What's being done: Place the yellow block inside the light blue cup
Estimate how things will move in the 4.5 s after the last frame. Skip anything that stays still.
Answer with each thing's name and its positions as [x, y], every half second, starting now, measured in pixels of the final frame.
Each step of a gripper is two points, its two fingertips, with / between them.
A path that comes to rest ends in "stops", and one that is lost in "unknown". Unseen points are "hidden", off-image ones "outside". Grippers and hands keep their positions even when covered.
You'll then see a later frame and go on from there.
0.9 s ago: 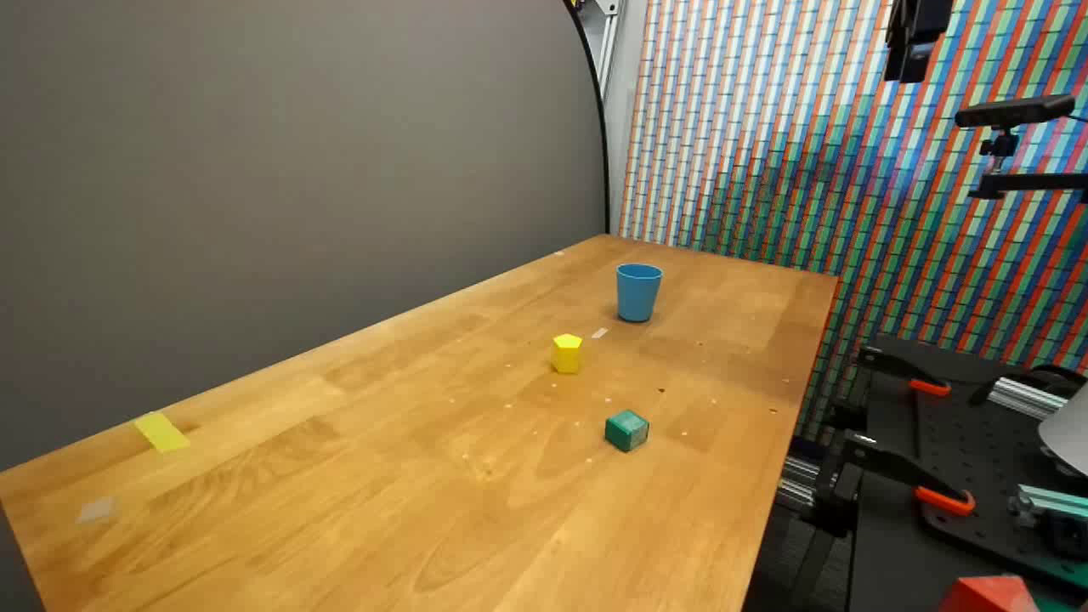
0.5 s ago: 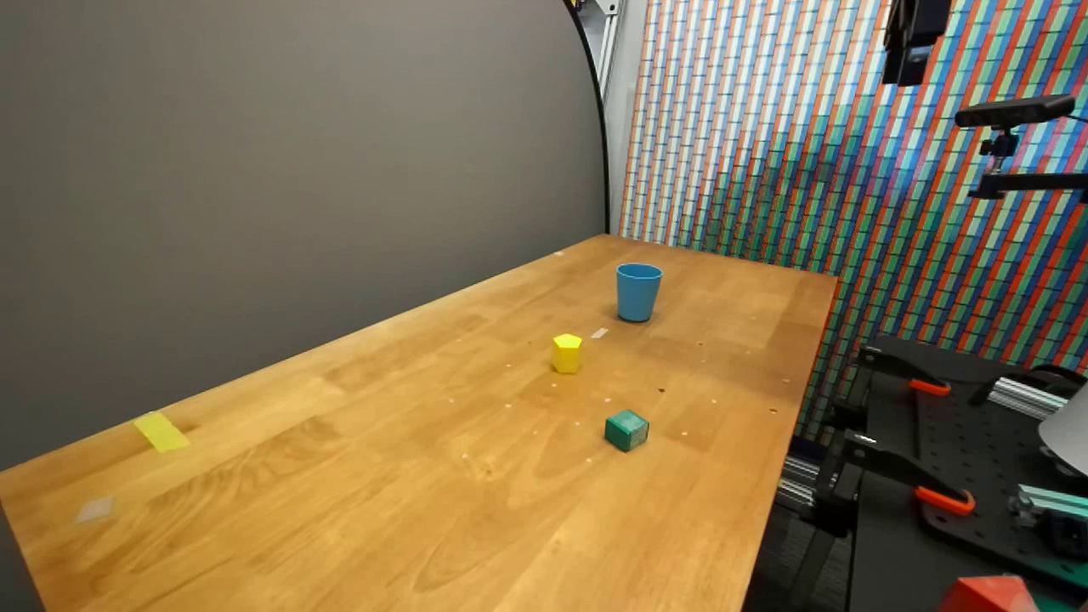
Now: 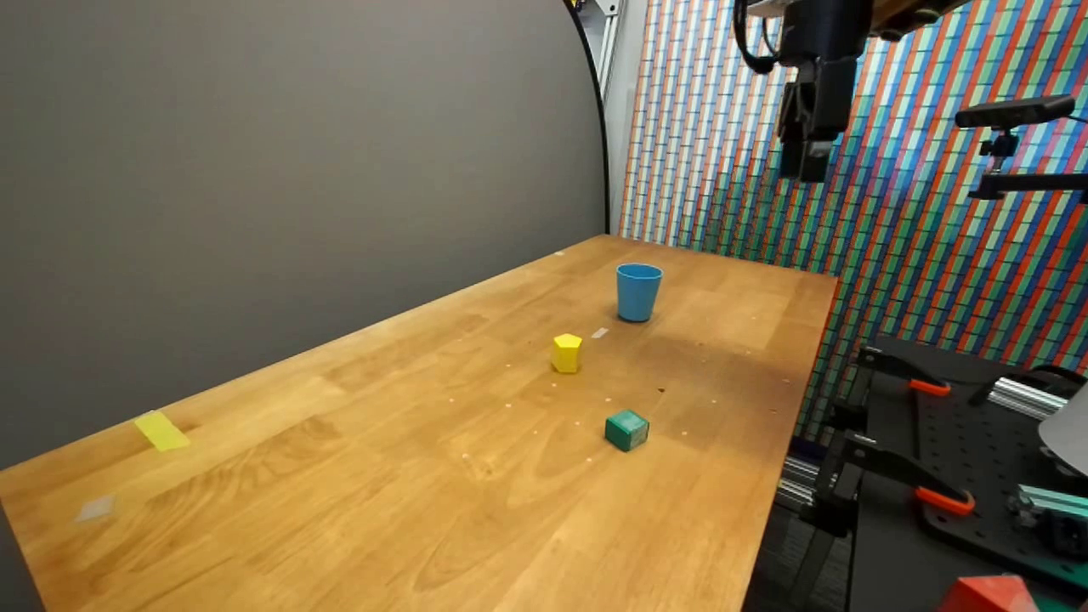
yellow block: [566, 354] [566, 354] [566, 354] [567, 354] [570, 348] [588, 307] [626, 250] [656, 212] hidden hidden
robot gripper: [813, 180]/[791, 177] [713, 272]/[701, 258] [614, 364]/[612, 340] [585, 367]/[589, 349] [563, 365]/[572, 352] [581, 325]/[592, 313] [619, 268]/[632, 257] [642, 239]/[659, 229] [629, 259]/[651, 251] [620, 272]/[646, 265]

